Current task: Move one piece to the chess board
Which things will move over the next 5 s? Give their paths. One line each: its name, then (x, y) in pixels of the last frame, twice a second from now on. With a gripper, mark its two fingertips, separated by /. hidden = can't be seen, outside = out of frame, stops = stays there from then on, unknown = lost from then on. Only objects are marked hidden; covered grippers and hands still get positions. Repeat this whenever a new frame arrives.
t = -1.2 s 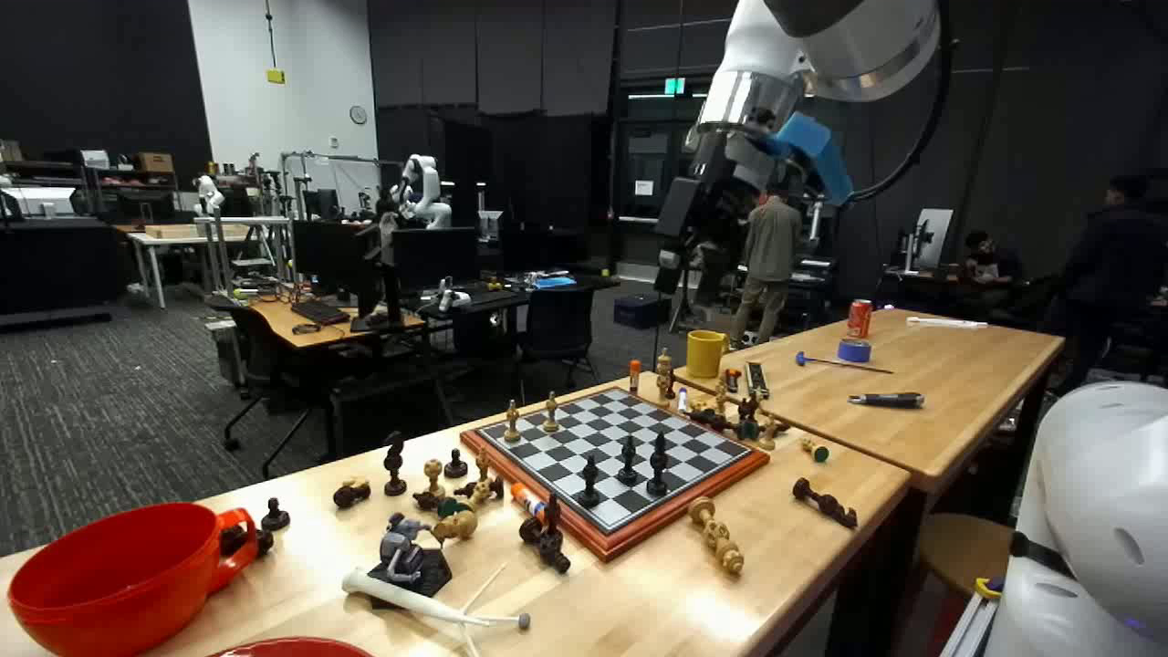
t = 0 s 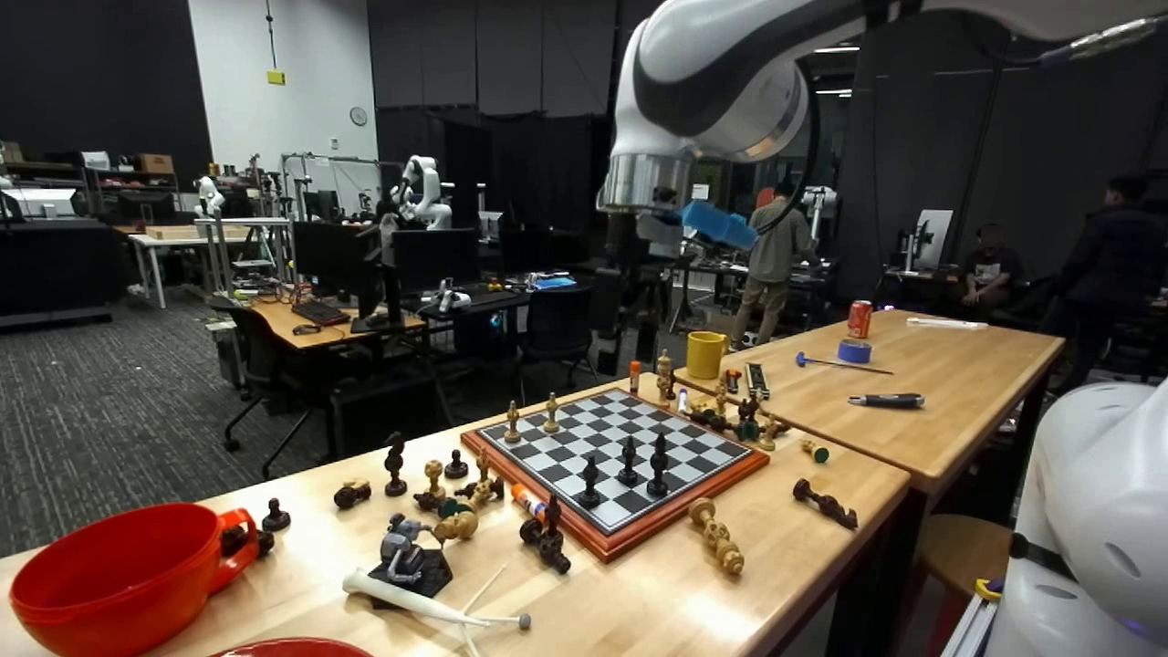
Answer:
black chess bishop: (551, 529) (551, 529) (551, 529) (551, 529) (551, 529) (551, 529) (551, 529) (551, 528) (553, 482) (566, 423) (588, 400)
gripper: (643, 363)/(609, 375) (604, 401)/(573, 429) (598, 402)/(570, 432) (567, 431)/(547, 467) (557, 458)/(540, 495) (557, 472)/(541, 508) (555, 492)/(548, 508) (551, 494)/(549, 499) (534, 470)/(532, 475) (573, 394)/(571, 398) (579, 389)/(578, 393)

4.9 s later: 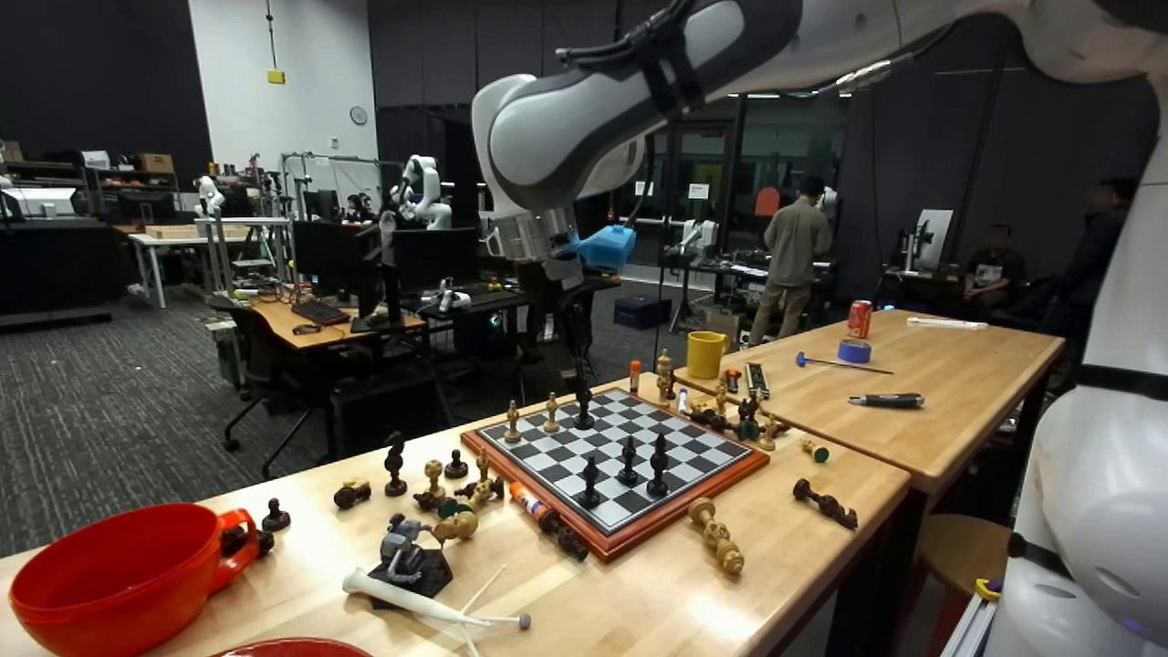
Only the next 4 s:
black chess bishop: (584, 401) (616, 393) (649, 402) (658, 429) (665, 442) stops
gripper: (579, 388)/(577, 392) (614, 378)/(612, 381) (650, 389)/(647, 391) (657, 414)/(654, 415) (663, 425)/(659, 426) (670, 428)/(663, 432) (665, 392)/(645, 403) (657, 305)/(631, 316) (661, 299)/(635, 311)

